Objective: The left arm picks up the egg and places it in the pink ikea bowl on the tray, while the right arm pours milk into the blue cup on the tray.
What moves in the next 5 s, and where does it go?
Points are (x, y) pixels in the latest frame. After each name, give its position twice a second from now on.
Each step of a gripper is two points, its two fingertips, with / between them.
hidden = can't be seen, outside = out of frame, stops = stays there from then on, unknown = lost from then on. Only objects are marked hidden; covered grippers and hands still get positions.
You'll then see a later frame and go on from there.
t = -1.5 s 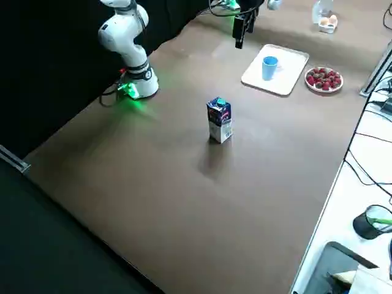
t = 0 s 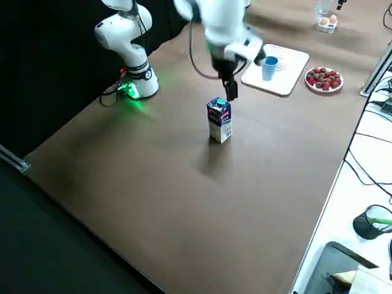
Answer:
light brown egg: (333, 20) (333, 20) (333, 20) (333, 20) (333, 20) (333, 20) (333, 19) (334, 15) (335, 11) (328, 11) (313, 16)
left gripper: (231, 100)/(235, 96) (227, 113)/(224, 105) (222, 125)/(214, 115) (219, 135)/(205, 122) (219, 135)/(205, 121) (220, 135)/(204, 121) (220, 135)/(204, 121) (222, 134)/(206, 120) (224, 133)/(208, 120) (226, 132)/(211, 119) (229, 130)/(213, 119)
right gripper: (338, 10)/(343, 2) (336, 15)/(340, 8) (333, 21)/(337, 13) (331, 25)/(335, 18) (332, 24)/(335, 18) (332, 24)/(335, 18) (333, 22)/(335, 17) (333, 18)/(336, 13) (334, 14)/(337, 9) (328, 13)/(330, 9) (313, 18)/(315, 13)

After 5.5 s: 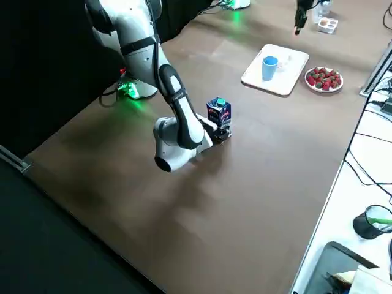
blue and white milk carton: (219, 120) (220, 119) (221, 119) (233, 106) (244, 94) (253, 82) (256, 73) (259, 63) (261, 57) (262, 54) (263, 51)
light brown egg: (296, 31) (288, 44) (281, 57) hidden hidden hidden hidden hidden hidden hidden hidden
left gripper: (229, 130)/(214, 121) (229, 130)/(215, 122) (230, 130)/(215, 122) (241, 117)/(227, 108) (253, 103)/(238, 93) (261, 91)/(247, 80) (264, 79)/(251, 70) (267, 68)/(254, 59) (268, 62)/(256, 54) (268, 59)/(256, 51) (268, 56)/(257, 48)
right gripper: (296, 34)/(298, 28) (291, 42)/(291, 36) (285, 50)/(284, 43) outside outside outside outside outside outside outside outside

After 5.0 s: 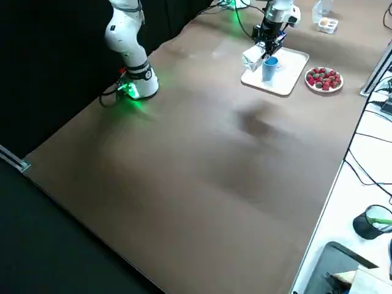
blue and white milk carton: (263, 51) (264, 56) (264, 61) (253, 83) (245, 99) (237, 108) (229, 113) (223, 116) (221, 118) stops
left gripper: (268, 56)/(257, 48) (268, 61)/(256, 54) (268, 67)/(256, 59) (259, 91)/(246, 82) (252, 109)/(238, 100) (243, 119)/(229, 111) (236, 125)/(221, 117) (231, 128)/(216, 120) stops

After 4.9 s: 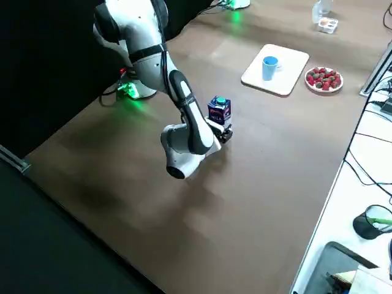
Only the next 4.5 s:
left gripper: (232, 127)/(213, 119) (231, 128)/(212, 120) (230, 131)/(211, 122) (229, 135)/(210, 124) (229, 139)/(210, 126) (239, 126)/(227, 116) (251, 111)/(248, 104) (264, 96)/(268, 92) (263, 75)/(267, 70) (260, 53)/(264, 47)

